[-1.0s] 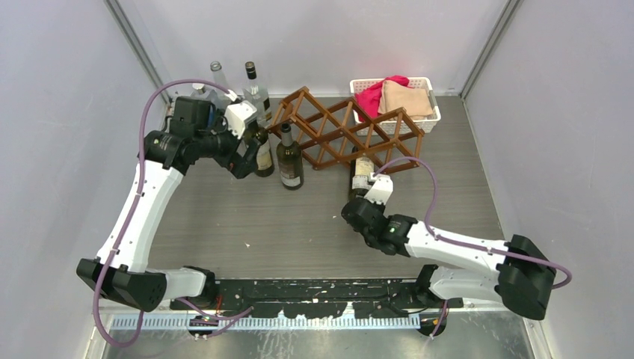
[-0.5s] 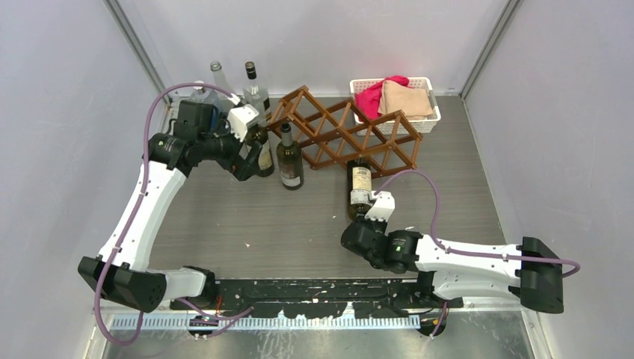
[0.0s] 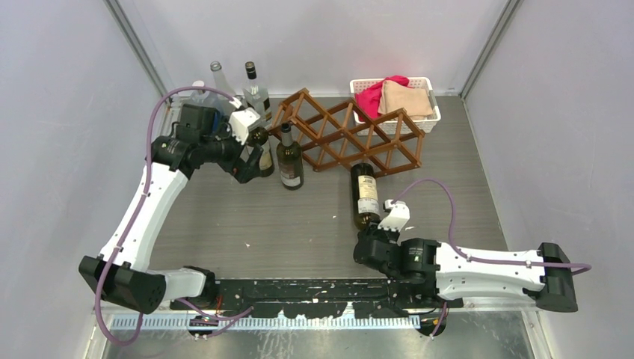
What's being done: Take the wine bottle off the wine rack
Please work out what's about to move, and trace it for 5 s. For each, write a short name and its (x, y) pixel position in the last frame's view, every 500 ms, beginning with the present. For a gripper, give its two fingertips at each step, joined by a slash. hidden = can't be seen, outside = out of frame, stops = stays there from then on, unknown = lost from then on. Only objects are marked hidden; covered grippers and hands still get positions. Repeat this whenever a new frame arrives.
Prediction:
dark wine bottle with cream label: (367, 197) (367, 207) (343, 213) (309, 222) (286, 224) (281, 224) (275, 221) (262, 207) (254, 194) stops
robot's left gripper: (240, 152)/(261, 172) (241, 154)/(261, 174) (250, 159)/(263, 185) (267, 191)/(268, 228) (285, 202)/(282, 238) (288, 208)/(286, 242) (284, 207)/(286, 235) (272, 186)/(285, 208) (247, 163)/(269, 171) (257, 168)/(277, 180) (253, 170)/(275, 184)
robot's right gripper: (361, 233)/(372, 234) (361, 243)/(372, 245) (344, 246)/(356, 247) (317, 246)/(329, 244) (293, 239)/(305, 239) (278, 237)/(290, 237) (273, 220)/(301, 224) (305, 187)/(333, 195) (322, 190)/(350, 197) (328, 190)/(355, 197) (328, 190)/(356, 197)

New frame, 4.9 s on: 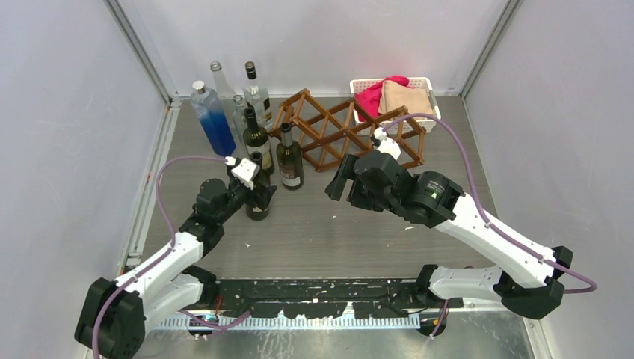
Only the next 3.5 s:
robot's left gripper: (254, 171)/(275, 185) (246, 172)/(272, 187) (242, 158)/(268, 174) (205, 129)/(235, 142) (192, 180)/(217, 182) (209, 185)/(232, 187) (214, 179)/(238, 181) (216, 176)/(241, 178)
robot's right gripper: (328, 190)/(356, 197) (327, 190)/(358, 198) (330, 188)/(362, 194) (347, 182)/(380, 187) (395, 179)/(427, 191) (434, 183)/(459, 201) (429, 177)/(453, 192) (415, 172)/(441, 183)

